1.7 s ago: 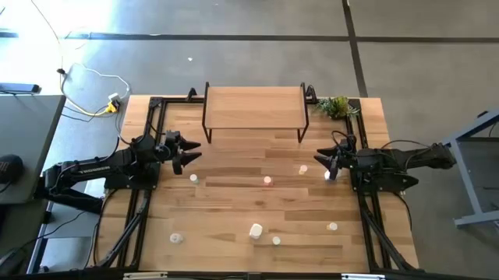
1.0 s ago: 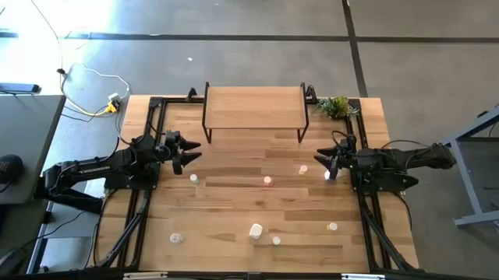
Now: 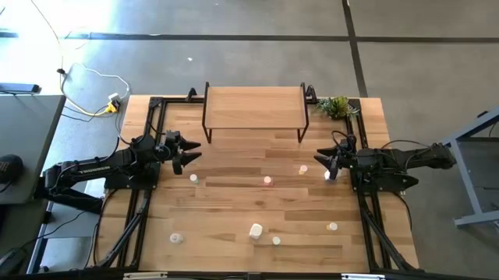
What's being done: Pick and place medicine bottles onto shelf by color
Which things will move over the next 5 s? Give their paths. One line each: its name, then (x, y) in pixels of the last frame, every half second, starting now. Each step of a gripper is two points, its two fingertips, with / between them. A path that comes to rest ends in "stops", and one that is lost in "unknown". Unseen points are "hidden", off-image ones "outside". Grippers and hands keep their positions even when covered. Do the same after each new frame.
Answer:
robot's right gripper: (313, 156)/(316, 151) (313, 156)/(316, 151) (313, 154)/(316, 149) (316, 143)/(319, 137) (310, 158)/(313, 149) (306, 171)/(309, 164) (304, 167)/(307, 160) (303, 166)/(309, 158) (300, 169)/(306, 161) stops

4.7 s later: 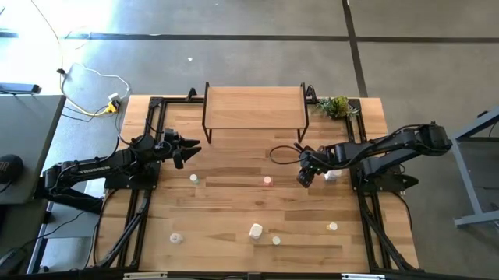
small yellow bottle with white cap: hidden hidden hidden (283, 152) (291, 107) (301, 90) hidden hidden hidden hidden (292, 98)
robot's right gripper: (300, 173)/(305, 166) (300, 170)/(304, 166) (299, 172)/(302, 169) (282, 149)/(285, 146) (291, 106)/(294, 102) (300, 91)/(303, 87) (293, 94)/(296, 90) (289, 98)/(291, 95) (288, 100)/(293, 95) (290, 97)/(295, 90) (294, 87)/(301, 80)

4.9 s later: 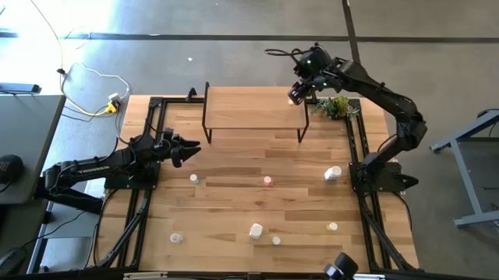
small green bottle with white cap: (194, 179) (194, 179) (194, 179) (194, 179) (194, 179) hidden hidden hidden hidden (213, 114) hidden
robot's left gripper: (201, 143)/(202, 149) (198, 146)/(195, 155) (194, 152)/(194, 163) (196, 164)/(198, 174) (195, 169)/(197, 180) (192, 173)/(195, 183) (193, 173)/(197, 182) (195, 175)/(197, 181) (196, 176)/(198, 181) (214, 136)/(216, 142) (215, 87)/(218, 93)

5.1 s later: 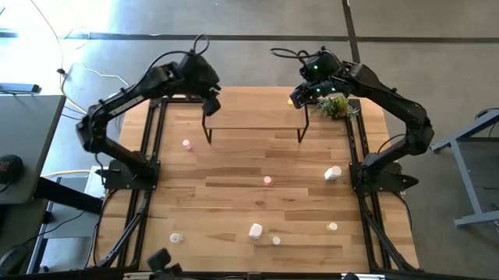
robot's left gripper: (216, 89)/(219, 94) (218, 100)/(220, 105) (218, 102)/(220, 107) (217, 101)/(220, 108) (220, 92)/(224, 100) (219, 90)/(222, 99) (223, 127)/(223, 137) (216, 152)/(215, 162) (208, 163)/(208, 173) (206, 168)/(206, 178) (206, 169)/(206, 179)
robot's right gripper: (293, 95)/(301, 90) (292, 102)/(299, 97) (294, 112)/(302, 107) (300, 131)/(307, 125) (308, 139)/(316, 133) (307, 156)/(314, 149) (287, 174)/(294, 166) (270, 193)/(275, 184) (265, 203)/(264, 191) (262, 221)/(257, 206) (259, 237)/(251, 224)

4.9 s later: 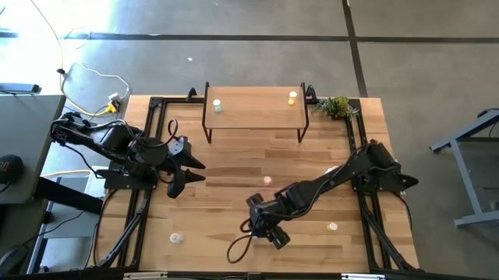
large white square bottle: hidden hidden hidden hidden (244, 193) (248, 140) (263, 93) (274, 82) (275, 90) (275, 96) (275, 96)
robot's left gripper: (206, 169)/(206, 179) (206, 169)/(206, 179) (206, 168)/(206, 178) (206, 166)/(206, 176) (207, 146)/(210, 157) (208, 136)/(211, 147) (206, 124)/(210, 134) (204, 115)/(209, 124) stops
robot's right gripper: (260, 236)/(252, 223) (259, 237)/(252, 225) (260, 239)/(253, 227) (258, 235)/(254, 227) (247, 206)/(245, 197) (248, 141)/(251, 132) (263, 95)/(268, 88) (274, 83)/(278, 77) (275, 93)/(279, 87) (275, 97)/(279, 91) (273, 97)/(278, 88)

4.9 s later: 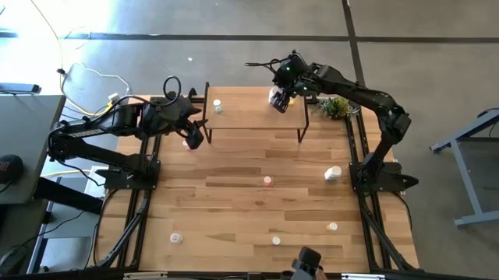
robot's left gripper: (202, 111)/(208, 120) (197, 118)/(204, 127) (181, 131)/(191, 138) (175, 141)/(186, 142) (179, 141)/(190, 142) (180, 144)/(190, 145) (183, 144)/(189, 145) (183, 144)/(188, 145) (179, 128)/(183, 129) (179, 92)/(184, 94) (214, 80)/(218, 83)
robot's right gripper: (274, 97)/(278, 89) (272, 87)/(278, 77) (272, 83)/(278, 74) (272, 84)/(278, 74) (272, 84)/(278, 73) (272, 84)/(278, 73) (272, 83)/(278, 73) (272, 83)/(278, 74) (273, 86)/(280, 77) stops

